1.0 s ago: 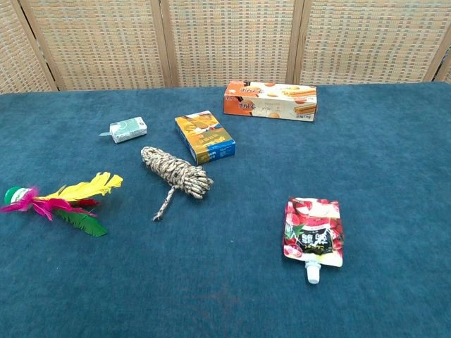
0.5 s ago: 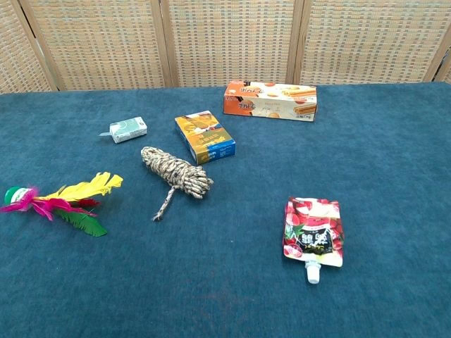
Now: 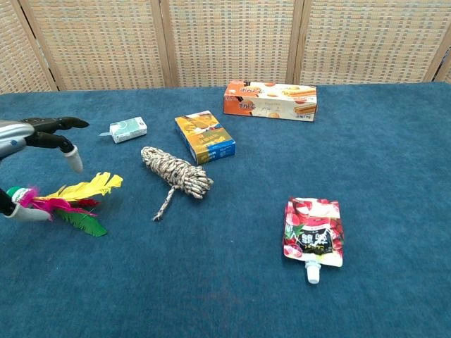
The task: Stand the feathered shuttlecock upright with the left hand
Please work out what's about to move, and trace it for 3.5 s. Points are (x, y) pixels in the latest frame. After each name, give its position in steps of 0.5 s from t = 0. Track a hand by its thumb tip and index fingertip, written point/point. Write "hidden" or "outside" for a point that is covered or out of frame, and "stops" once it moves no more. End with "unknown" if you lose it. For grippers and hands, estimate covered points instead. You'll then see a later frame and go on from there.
colorful feathered shuttlecock: (61, 201) (61, 201) (61, 201) (59, 199) (49, 170) (46, 167) (43, 172) (38, 177)
left robot hand: (49, 216)/(79, 170) (76, 217)/(91, 196) (80, 223)/(89, 208) (85, 218)/(79, 211) (62, 161)/(47, 156) (43, 142)/(26, 137) (29, 164)/(49, 115) outside

